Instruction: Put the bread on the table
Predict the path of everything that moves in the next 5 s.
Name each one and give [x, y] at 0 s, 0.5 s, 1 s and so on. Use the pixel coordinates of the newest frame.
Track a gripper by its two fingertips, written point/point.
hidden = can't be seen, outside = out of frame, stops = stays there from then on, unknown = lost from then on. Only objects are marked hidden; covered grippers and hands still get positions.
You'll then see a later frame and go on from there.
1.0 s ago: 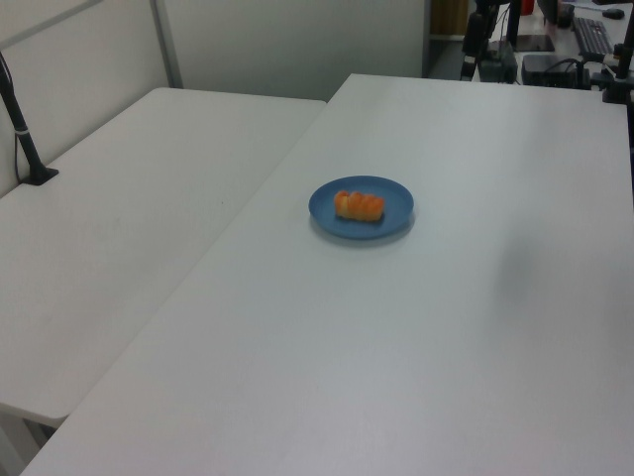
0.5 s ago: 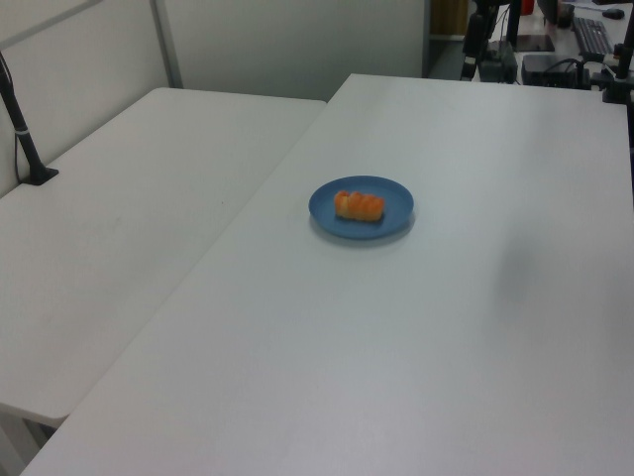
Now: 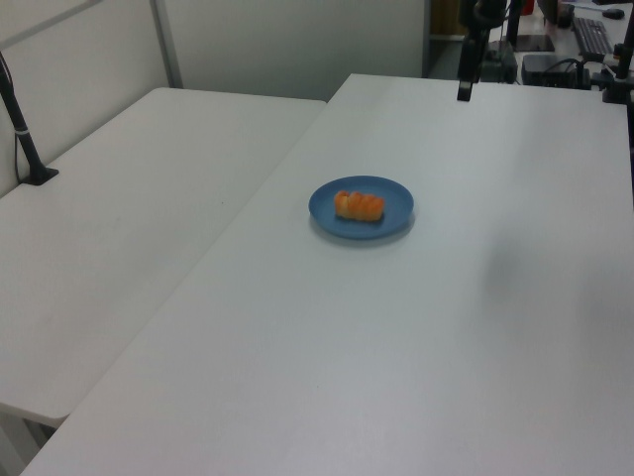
orange bread roll: [360, 206] [360, 206] [360, 206] [360, 206] [360, 206] [358, 208] [355, 194] [372, 148] [434, 134] [490, 141] [513, 171]
gripper: [470, 84]/[462, 101] [426, 119]/[415, 138] [388, 157]/[375, 176] [365, 183]/[351, 202] [360, 194]/[348, 216] [357, 198]/[349, 214] [352, 189]/[348, 196] [366, 144]/[362, 152] [426, 122]/[424, 129] [485, 134]/[486, 141] [511, 170]/[512, 177]

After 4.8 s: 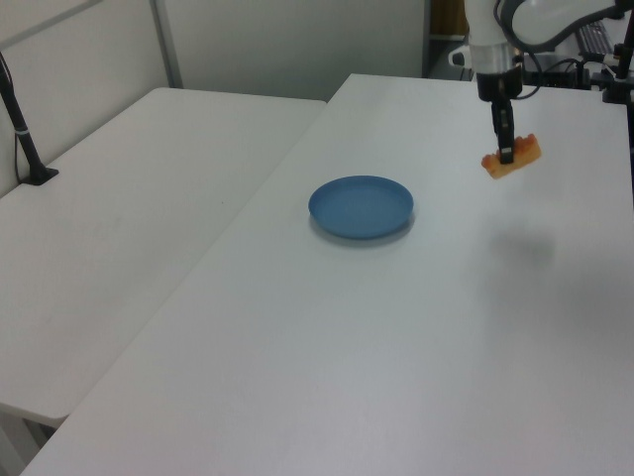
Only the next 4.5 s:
orange bread roll: [512, 157] [513, 191] [499, 211] [499, 218] stops
gripper: [505, 156]/[506, 163] [507, 189]/[508, 196] [493, 207]/[494, 215] [492, 203]/[493, 220] [491, 187]/[490, 209] [489, 122]/[479, 140] [496, 77]/[482, 92] [488, 69]/[475, 83] [473, 59]/[464, 73] [474, 58]/[465, 73]

